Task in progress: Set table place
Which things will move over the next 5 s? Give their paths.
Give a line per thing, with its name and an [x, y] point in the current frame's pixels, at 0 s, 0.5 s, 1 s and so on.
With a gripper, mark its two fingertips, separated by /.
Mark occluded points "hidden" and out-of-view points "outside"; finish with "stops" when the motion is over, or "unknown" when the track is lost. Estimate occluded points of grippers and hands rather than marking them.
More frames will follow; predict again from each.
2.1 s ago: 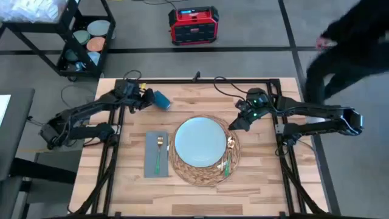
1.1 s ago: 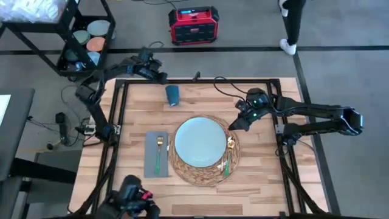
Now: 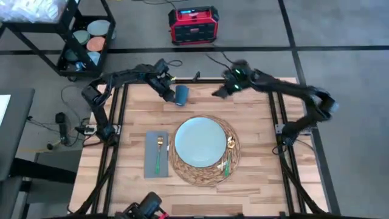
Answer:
blue cup: [181, 95] [179, 94] [175, 94] [172, 96] [172, 98] [171, 101] [172, 102] [177, 107] [182, 112] stops
left gripper: [177, 100]/[174, 102] [176, 102]/[173, 104] [164, 96]/[162, 97] [155, 92]/[152, 93] [151, 93]/[149, 93] [158, 98]/[155, 99] [166, 99]/[164, 100] [176, 100]/[174, 101] [176, 98]/[175, 99] [170, 96]/[169, 98] [174, 106]/[174, 108]
right gripper: [211, 94]/[213, 96] [197, 89]/[199, 91] [194, 88]/[197, 89] [198, 89]/[200, 90] [200, 91]/[202, 93] [199, 97]/[202, 98] [191, 101]/[194, 101] [188, 102]/[190, 103] [191, 104]/[194, 104] [195, 105]/[197, 106] [195, 106]/[197, 106]

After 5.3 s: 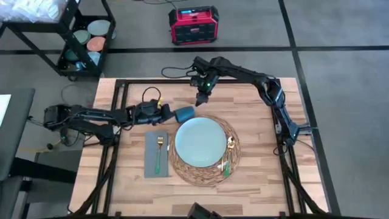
blue cup: [184, 114] [187, 112] [190, 110] [194, 102] [196, 96] hidden hidden hidden hidden hidden hidden
left gripper: [177, 113]/[176, 115] [183, 110]/[182, 114] [190, 106]/[188, 113] [195, 99]/[192, 105] [200, 93]/[196, 98] [205, 96]/[201, 99] [210, 99]/[206, 101] [211, 99]/[207, 101] stops
right gripper: [195, 106]/[198, 106] [196, 106]/[198, 107] [196, 106]/[199, 107] [229, 96]/[232, 96] [258, 88]/[261, 88] [265, 91]/[268, 91] [268, 93]/[271, 93] [268, 95]/[271, 95] stops

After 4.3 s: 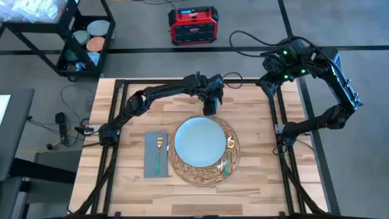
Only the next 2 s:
left gripper: [213, 99]/[208, 101] [213, 99]/[208, 101] [214, 99]/[208, 102] [230, 100]/[227, 104] [193, 125]/[191, 127]
right gripper: [269, 97]/[272, 97] [269, 97]/[272, 97] [269, 97]/[272, 97] [264, 101]/[265, 106] [256, 114]/[257, 119]

